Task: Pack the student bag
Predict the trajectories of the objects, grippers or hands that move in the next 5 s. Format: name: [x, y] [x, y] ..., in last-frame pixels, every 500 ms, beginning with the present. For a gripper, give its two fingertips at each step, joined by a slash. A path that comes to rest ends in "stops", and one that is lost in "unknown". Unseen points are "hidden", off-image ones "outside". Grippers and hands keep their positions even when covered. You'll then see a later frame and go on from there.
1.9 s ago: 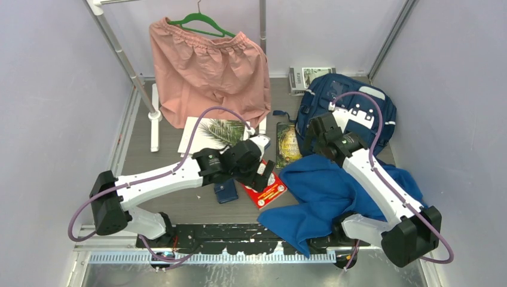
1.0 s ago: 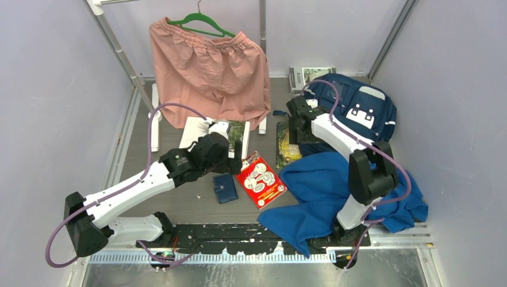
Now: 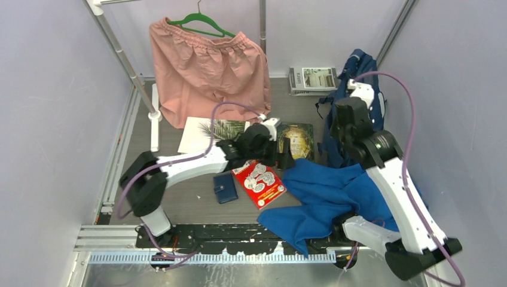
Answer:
navy blue backpack: [354, 113] [357, 119] [359, 121] [360, 121] [359, 121] [345, 123] [330, 128] [320, 131] [316, 132] stops
robot's left gripper: [276, 160]/[295, 164] [313, 181]/[328, 189] [301, 196]/[315, 210] [282, 154]/[303, 164] [297, 183]/[313, 200] [291, 181]/[305, 197] [265, 152]/[281, 161] [282, 151]/[298, 156] [294, 152]/[295, 152] [279, 152]/[280, 152] [276, 156]/[277, 156]
robot's right gripper: [337, 125]/[340, 125] [353, 133]/[356, 134] [356, 126]/[359, 127] [358, 126]/[361, 127] [355, 125]/[358, 126] [337, 122]/[340, 123] [299, 126]/[301, 126] [291, 123]/[293, 124] [290, 122]/[303, 128] [301, 135]/[320, 137] [286, 154]/[302, 152]

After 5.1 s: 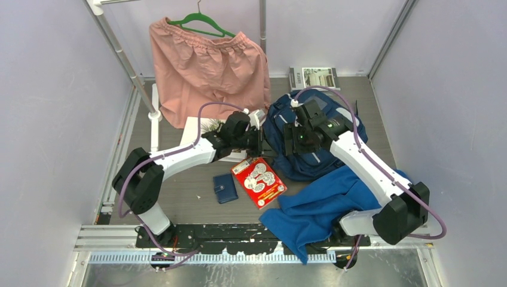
navy blue backpack: [314, 134] [317, 133] [324, 134] [337, 136] stops
robot's left gripper: [276, 156]/[277, 156] [276, 157]/[277, 156] [290, 149]/[291, 149] [269, 152]/[287, 153] [229, 154]/[251, 160] [197, 137]/[220, 137] [178, 144]/[199, 137] [179, 151]/[200, 144] [181, 151]/[201, 145] [184, 149]/[204, 142] [184, 147]/[204, 140]
robot's right gripper: [286, 153]/[302, 151] [291, 150]/[292, 150] [339, 126]/[339, 126] [337, 130]/[338, 130] [333, 131]/[334, 131] [289, 138]/[314, 140] [247, 137]/[265, 144] [237, 129]/[251, 139] [228, 133]/[240, 143] [231, 136]/[238, 143] [231, 135]/[236, 141]

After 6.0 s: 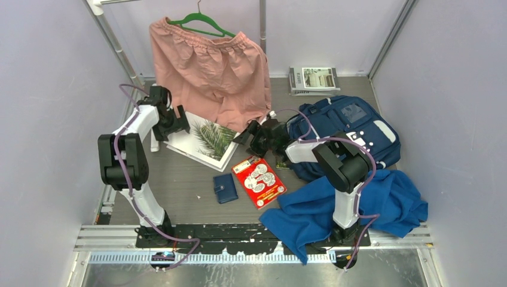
white book with palm leaf cover: [204, 140] [204, 140] [203, 139] [203, 138] [205, 136] [206, 140] [207, 142] [207, 143] [205, 144] [199, 144] [195, 148]
robot's left gripper: [169, 140]/[189, 132] [179, 146]/[197, 137] [149, 144]/[166, 127] [153, 150]/[170, 133] [154, 151]/[170, 134] [162, 153]/[178, 135] [181, 155]/[189, 136] [185, 155]/[192, 136] [189, 146]/[191, 139] [181, 142]/[184, 136] [179, 148]/[183, 141]
robot's right gripper: [234, 141]/[246, 150] [235, 150]/[253, 149] [209, 171]/[220, 154] [216, 168]/[220, 158] [217, 161]/[217, 161] [214, 158]/[214, 158] [215, 163]/[215, 163] [215, 164]/[215, 163] [214, 167]/[215, 165] [209, 175]/[221, 154] [198, 173]/[211, 151]

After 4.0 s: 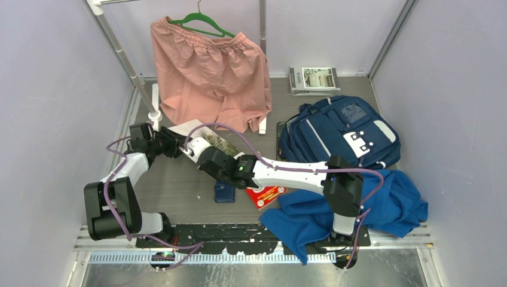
white book with palm leaf cover: [204, 144] [199, 144] [195, 148] [194, 148] [193, 148] [204, 139] [206, 141] [201, 131] [198, 130] [196, 130] [193, 131]
robot's left gripper: [189, 146]/[191, 140] [181, 142]/[184, 136] [179, 148]/[183, 141] [178, 149]/[182, 142] [174, 147]/[182, 132] [159, 133]/[173, 115] [173, 161]/[185, 142] [178, 168]/[186, 145] [181, 160]/[186, 138] [183, 153]/[186, 133] [187, 144]/[188, 137]
robot's right gripper: [213, 168]/[216, 164] [208, 175]/[221, 154] [197, 173]/[211, 151] [197, 180]/[208, 159] [202, 166]/[208, 158] [207, 142]/[217, 140] [209, 148]/[214, 154] [208, 137]/[209, 146] [205, 132]/[205, 141] [200, 132]/[200, 142] [198, 135]/[198, 144]

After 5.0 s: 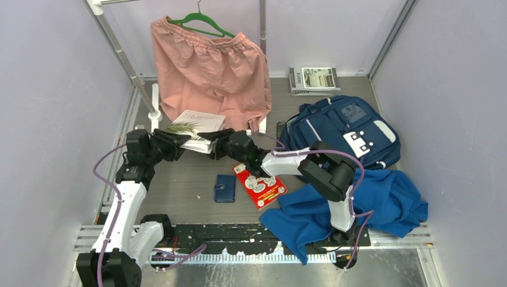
navy blue backpack: [341, 136] [341, 136] [341, 136] [341, 136] [341, 136] [341, 136] [339, 137] [329, 141] [322, 143] [318, 144] [316, 144]
white book with palm leaf cover: [193, 131] [185, 125] [211, 120] [223, 124] [225, 129] [226, 130] [235, 133] [267, 142] [294, 145] [298, 140] [290, 136]
robot's left gripper: [187, 143]/[188, 137] [179, 136]/[181, 133] [195, 129]/[197, 127] [203, 134]/[203, 132] [203, 138]/[204, 137] [203, 138]/[204, 137] [210, 142]/[211, 140] [242, 151]/[243, 149] [272, 156]/[274, 154] [284, 149]/[285, 147] [265, 140]/[266, 138]
robot's right gripper: [199, 135]/[199, 144] [217, 142]/[219, 159] [263, 126]/[282, 132] [282, 156]/[304, 150] [287, 156]/[306, 150] [294, 154]/[306, 151] [301, 146]/[301, 146] [300, 129]/[300, 129] [295, 129]/[295, 129] stops

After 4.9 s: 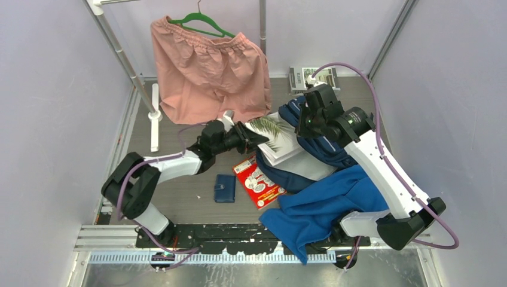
navy blue backpack: [316, 144] [315, 144] [316, 143] [317, 144] [322, 144] [337, 138] stops
white book with palm leaf cover: [287, 136] [298, 136] [322, 143] [322, 147] [323, 149] [329, 147] hidden hidden hidden hidden hidden
red book: [260, 181] [260, 181] [260, 181] [260, 181] [260, 181] [260, 181] [260, 181] [259, 181] [256, 181] [253, 178] [250, 167]
robot's left gripper: [267, 142]/[268, 140] [279, 141]/[280, 138] [307, 146]/[310, 142] [300, 160]/[312, 152] [283, 164]/[298, 159] [242, 162]/[258, 156] [232, 168]/[250, 163] [227, 175]/[244, 170] [223, 173]/[240, 167] [218, 170]/[235, 164] [216, 170]/[233, 163]
robot's right gripper: [297, 131]/[297, 131] [293, 131]/[294, 131] [295, 133]/[295, 133] [300, 132]/[300, 133] [313, 131]/[313, 131] [322, 146]/[325, 147] [279, 141]/[300, 141] [259, 167]/[277, 165] [257, 172]/[270, 171] [261, 169]/[262, 169] [258, 151]/[259, 151]

